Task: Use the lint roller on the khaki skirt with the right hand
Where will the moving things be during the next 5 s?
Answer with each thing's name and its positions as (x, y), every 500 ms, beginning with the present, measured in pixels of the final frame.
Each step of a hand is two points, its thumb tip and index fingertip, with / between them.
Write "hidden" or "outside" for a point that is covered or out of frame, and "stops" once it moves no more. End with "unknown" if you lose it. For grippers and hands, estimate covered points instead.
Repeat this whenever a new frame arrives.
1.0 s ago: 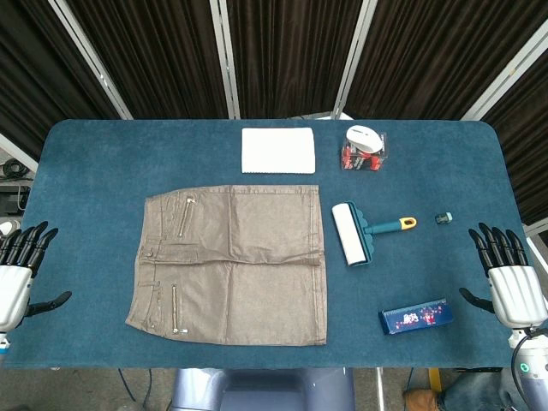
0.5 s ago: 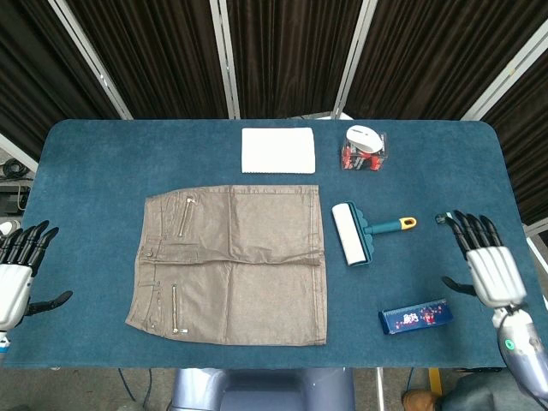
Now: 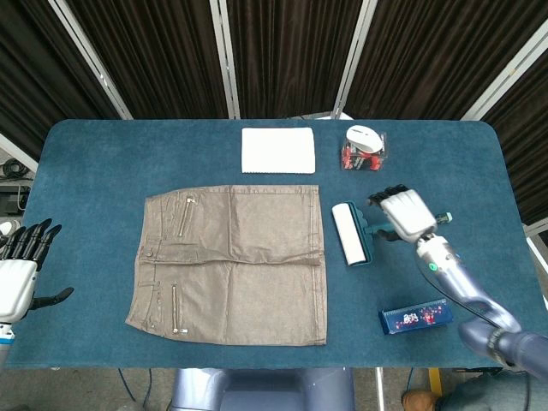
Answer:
teal lint roller with white roll: (365, 231) (365, 231) (365, 231) (366, 229) (359, 224) (324, 226) (281, 245) (273, 258) (291, 250) (313, 237) (277, 266)
right robot hand: (378, 232)/(369, 201) (376, 233)/(360, 202) (378, 234)/(366, 210) (383, 235)/(371, 212) (378, 230)/(366, 208) (342, 228)/(328, 207) (298, 229)/(283, 216) (296, 220)/(278, 218) (315, 215)/(297, 213) (341, 205)/(324, 202) (299, 230)/(281, 231)

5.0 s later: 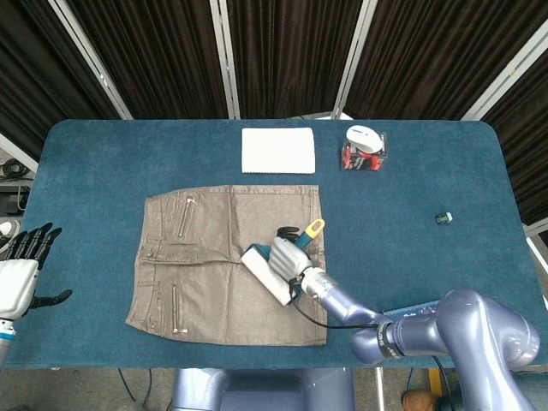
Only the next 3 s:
teal lint roller with white roll: (277, 266) (263, 280) (289, 254) (324, 224) (356, 210) (365, 213) (369, 214)
left robot hand: (72, 291)/(62, 229) (71, 291)/(62, 228) (73, 291)/(63, 229) (76, 292)/(67, 230) (77, 294)/(69, 231) (78, 295)/(70, 232) (79, 299)/(72, 235)
right robot hand: (299, 230)/(281, 231) (283, 242)/(265, 246) (310, 219)/(292, 221) (349, 193)/(331, 192) (388, 184)/(370, 179) (400, 188)/(376, 182) (405, 217)/(384, 180)

